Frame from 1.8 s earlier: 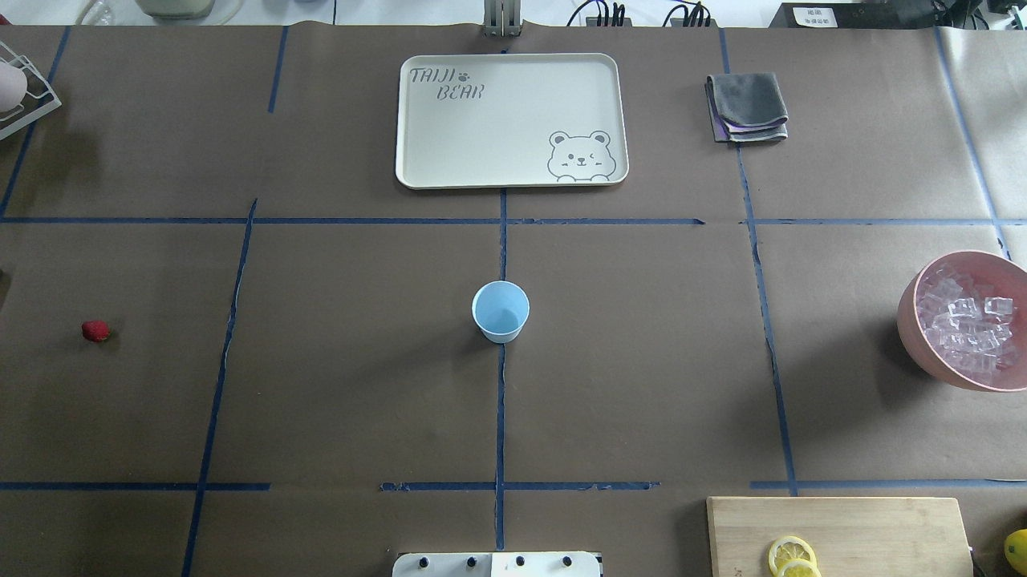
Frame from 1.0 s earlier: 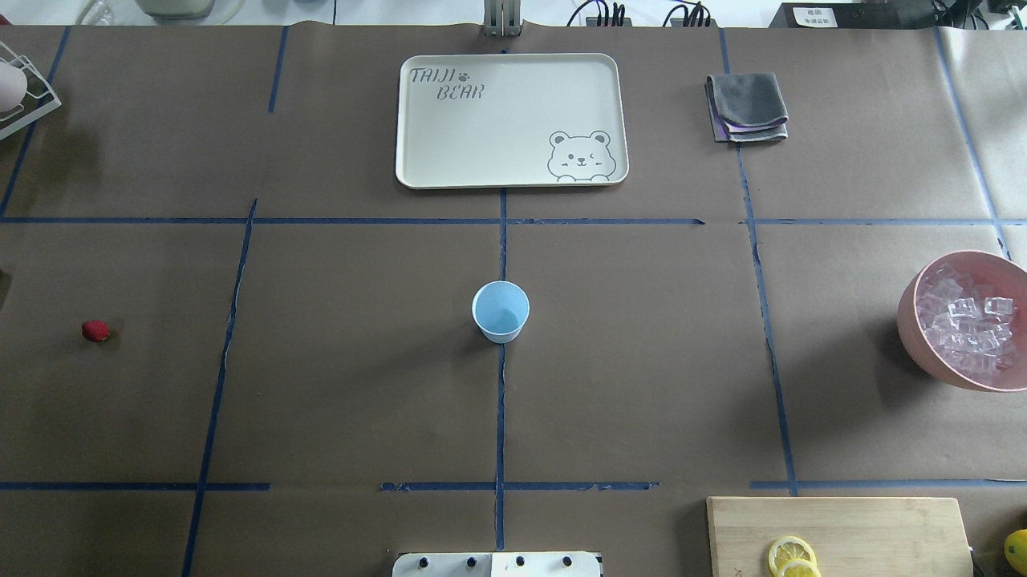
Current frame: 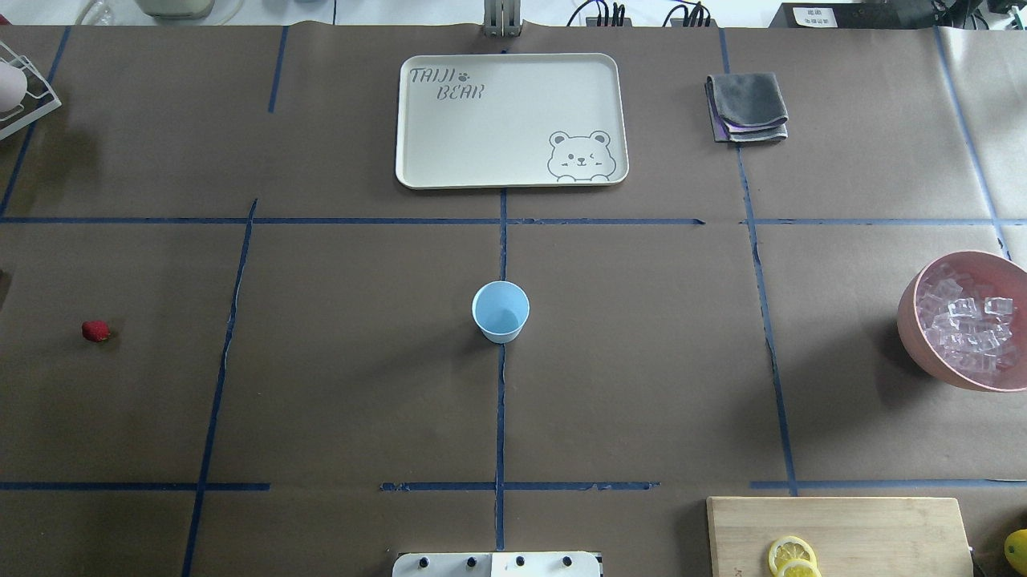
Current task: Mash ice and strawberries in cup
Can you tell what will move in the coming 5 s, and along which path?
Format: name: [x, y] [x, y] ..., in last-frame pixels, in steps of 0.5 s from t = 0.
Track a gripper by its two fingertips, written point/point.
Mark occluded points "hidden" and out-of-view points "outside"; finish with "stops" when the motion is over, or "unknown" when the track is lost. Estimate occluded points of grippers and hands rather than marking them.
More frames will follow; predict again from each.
robot's right gripper: outside outside [1024, 274]/outside [1006, 290]/outside [1007, 297]/outside [1000, 304]/outside [995, 305]/outside [987, 298]/[1021, 300] [987, 302]/[1020, 305] stops

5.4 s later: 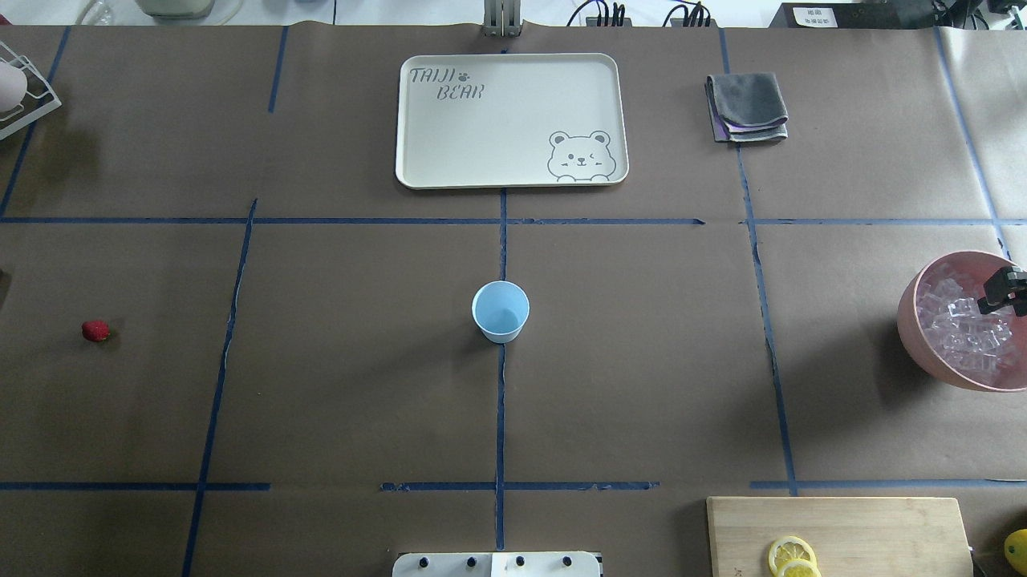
clear ice cube: [998, 306] [1003, 304] [1009, 301] [1014, 298] [1011, 274] [894, 241] [710, 233] [569, 256] [520, 282] [508, 299] [503, 314]
robot's right gripper: [982, 308]/[1015, 310] [980, 306]/[1013, 308] [987, 305]/[1008, 306] [1000, 295]/[1018, 296] [1010, 272]/outside [897, 226]/[917, 227] [691, 228]/[711, 229] [554, 256]/[573, 258] [505, 282]/[524, 284] [501, 301]/[520, 302] [491, 303]/[511, 303]

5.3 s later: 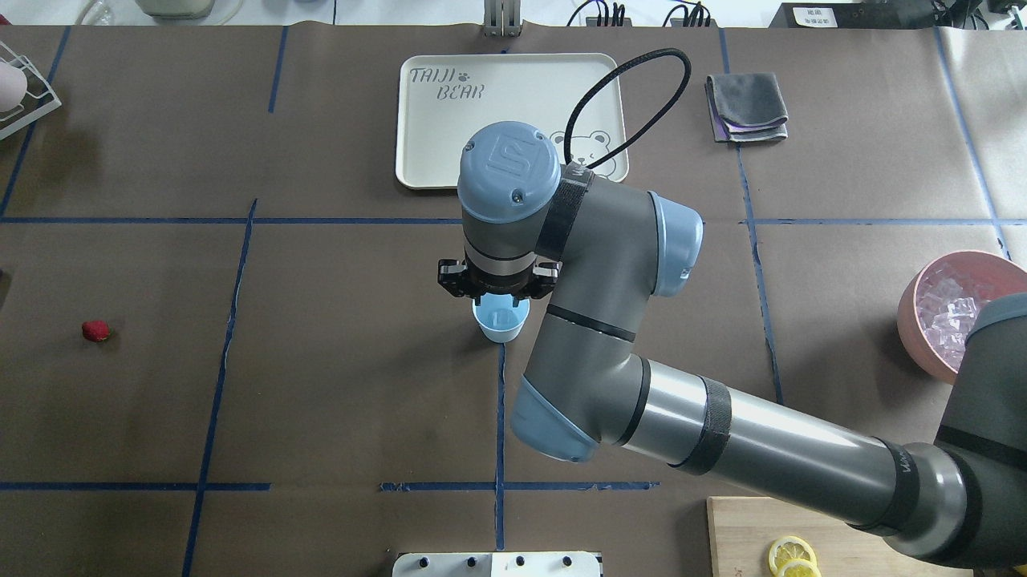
robot's right gripper: [481, 299]/[513, 300] [474, 287]/[539, 288] [578, 262]/[646, 265] [754, 246]/[824, 240] [877, 267]/[942, 256] [926, 283]/[987, 268] [931, 301]/[986, 289] [937, 305]/[984, 295] stops

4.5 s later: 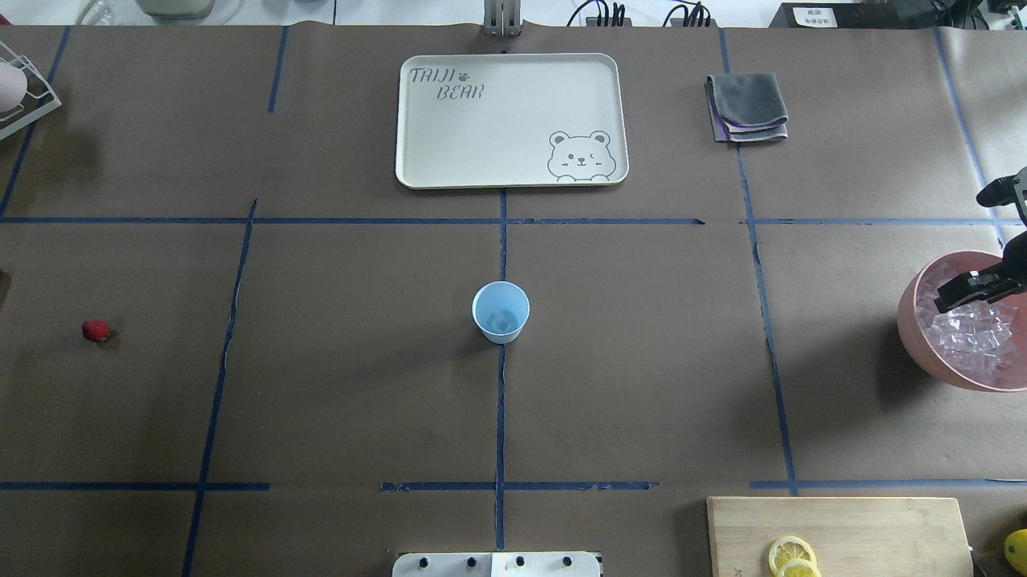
clear ice cube: [961, 308] [961, 308] [959, 309] [965, 303] [960, 294] [839, 265] [708, 249] [570, 282] [506, 295] [500, 298] [507, 314]
robot's right gripper: [940, 307]/[984, 297] [937, 311]/[980, 301] [938, 313]/[977, 305] [948, 312]/[965, 308] [960, 289]/[977, 285] [879, 234]/[896, 231] [696, 249]/[715, 247] [552, 285]/[572, 284] [495, 293]/[514, 292] [490, 295]/[510, 294] [475, 296]/[524, 295]

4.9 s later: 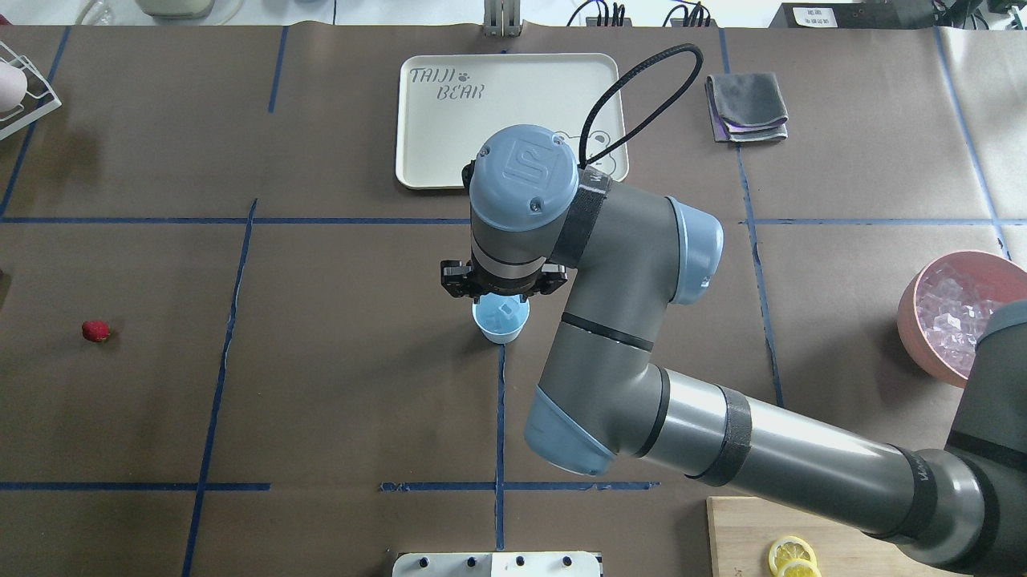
robot's right gripper: [480, 296]/[519, 295] [470, 293]/[538, 291] [574, 266]/[645, 266] [734, 263]/[808, 259] [863, 298]/[931, 290] [941, 313]/[1006, 302] [954, 324]/[1018, 314] [956, 329]/[1015, 320] [952, 337]/[1005, 328] [952, 343]/[997, 334] [954, 345]/[997, 336]

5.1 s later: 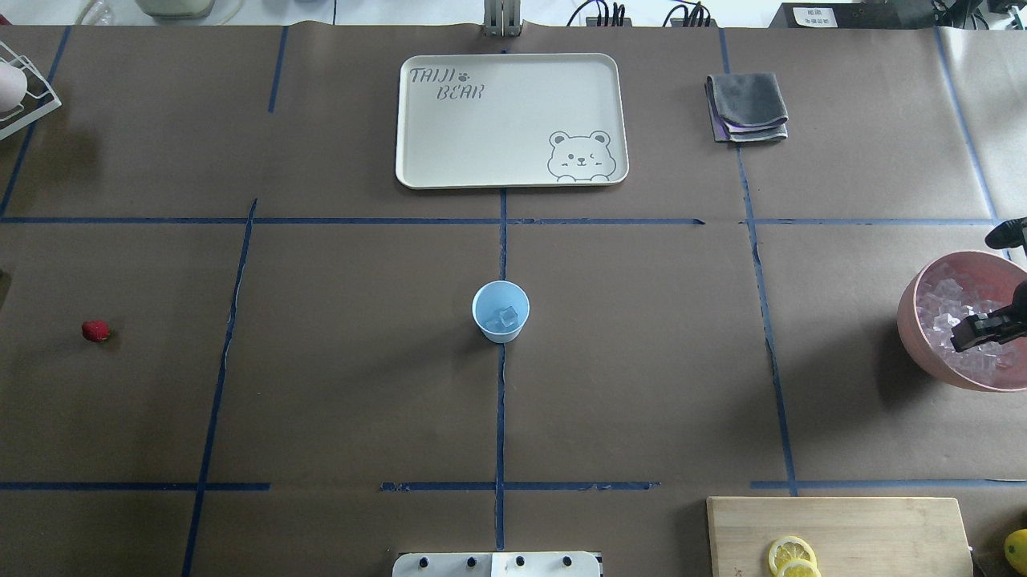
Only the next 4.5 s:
clear ice cube: [976, 341] [977, 338] [941, 319] [827, 277] [633, 287] [526, 310] [498, 314] stops
robot's right gripper: [955, 345]/[997, 337] [967, 344]/[984, 341] [968, 319]/[985, 316] [852, 266]/[869, 263] [622, 282]/[640, 281] [503, 312]/[521, 312] [490, 312]/[508, 312] [494, 309]/[512, 308] [492, 307]/[510, 307] [477, 304]/[507, 304]

